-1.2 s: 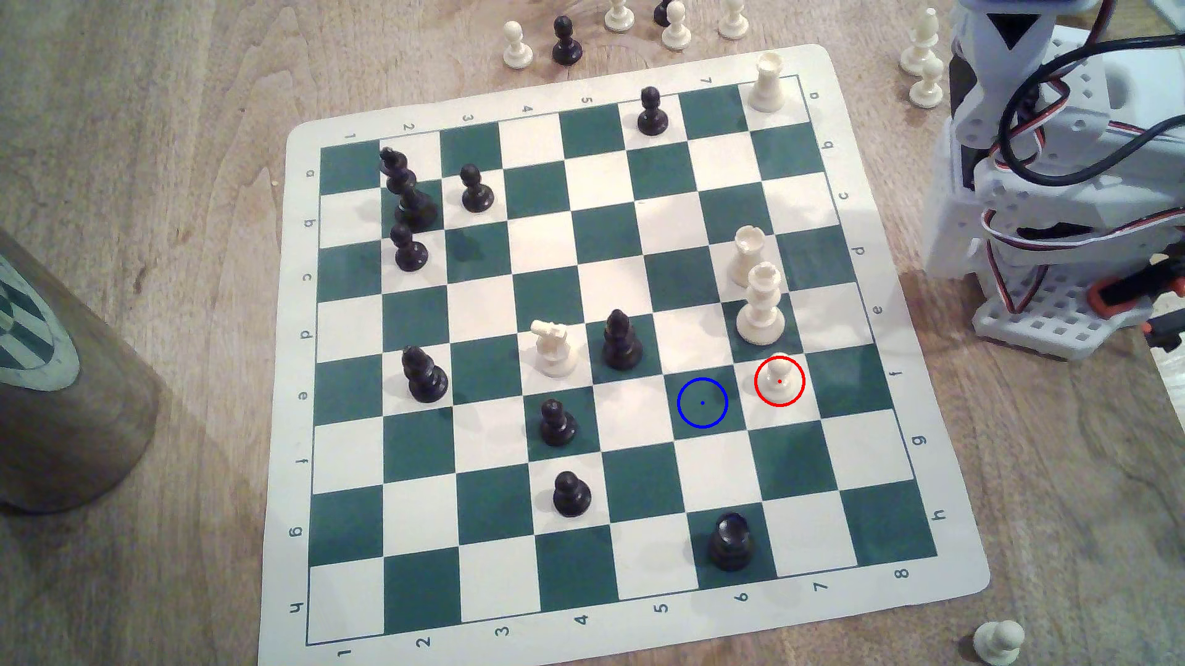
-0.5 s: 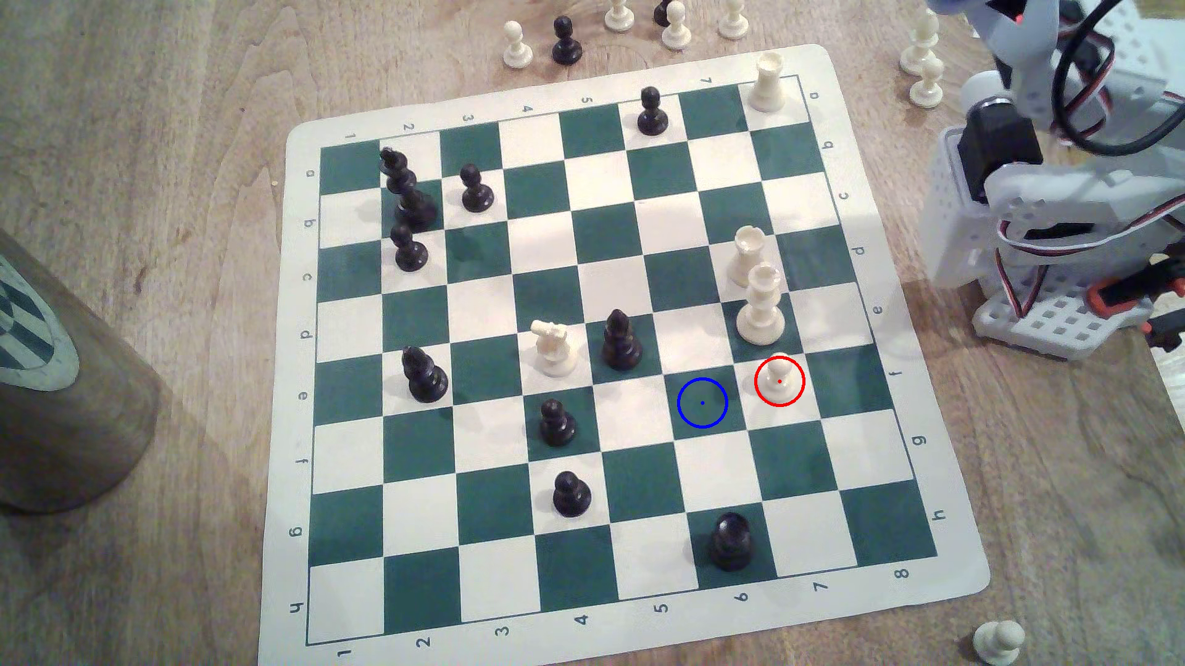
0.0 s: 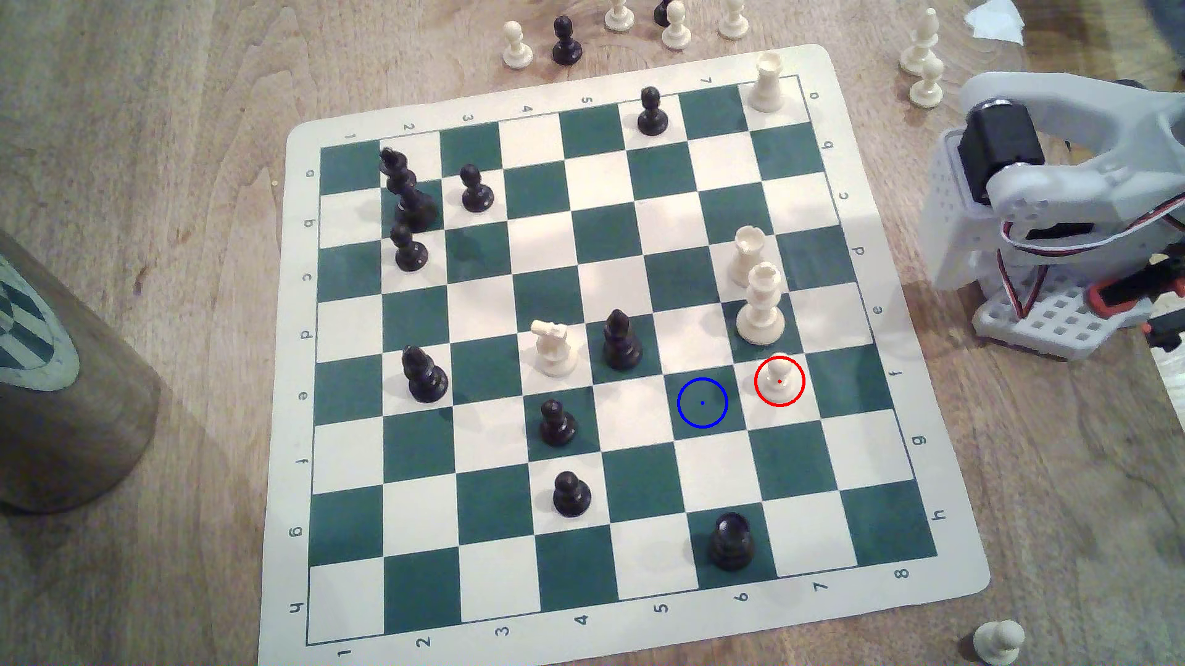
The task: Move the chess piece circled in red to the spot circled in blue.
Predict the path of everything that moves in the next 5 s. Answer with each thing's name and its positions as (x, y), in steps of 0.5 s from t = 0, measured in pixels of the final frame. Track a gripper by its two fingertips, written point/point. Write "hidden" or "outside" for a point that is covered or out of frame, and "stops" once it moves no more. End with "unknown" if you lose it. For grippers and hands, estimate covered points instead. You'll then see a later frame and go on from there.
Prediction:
white gripper with orange tips: outside outside outside (827, 204)/(839, 249) (800, 278)/(813, 334) (782, 326)/(796, 378) (785, 346)/(802, 397) (779, 360)/(797, 413) (773, 363)/(788, 414) (774, 364)/(786, 394) (776, 357)/(785, 375)

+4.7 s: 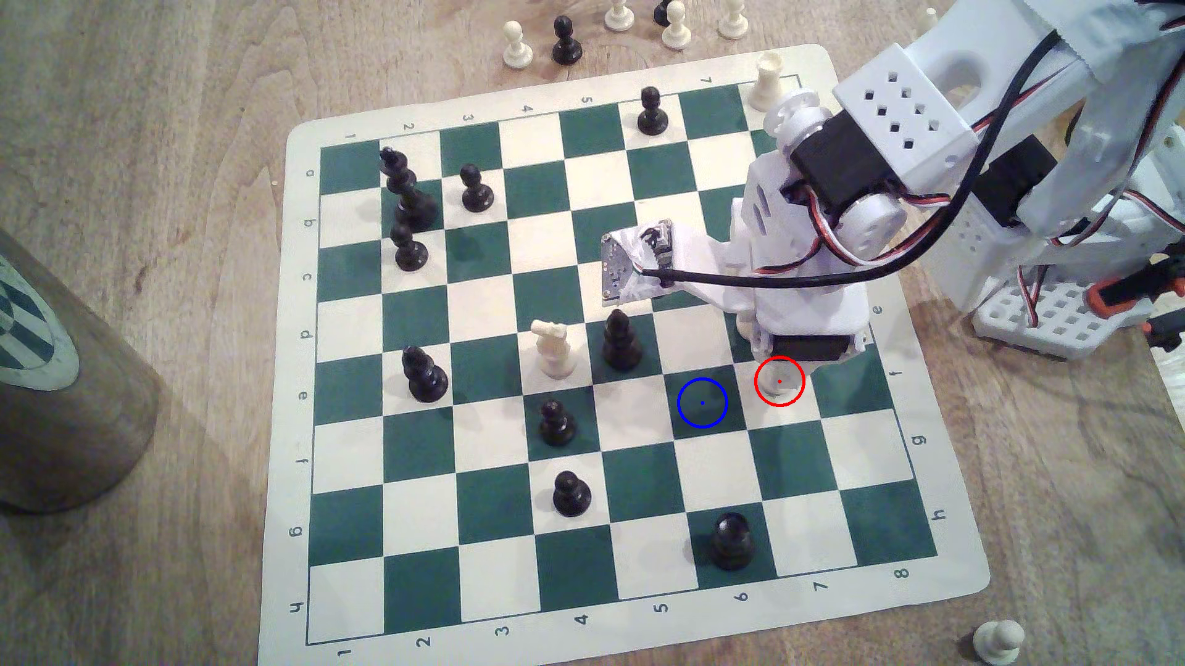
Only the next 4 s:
white pawn: (781, 376) (779, 363) (724, 381) (707, 390) stops
white gripper with orange tips: (776, 364)/(785, 383) (776, 352)/(785, 370) (720, 370)/(729, 388) (702, 379)/(711, 396) (696, 377)/(705, 396) (718, 374)/(735, 408) (739, 370)/(765, 421) (761, 366)/(794, 433) (789, 257)/(809, 355)

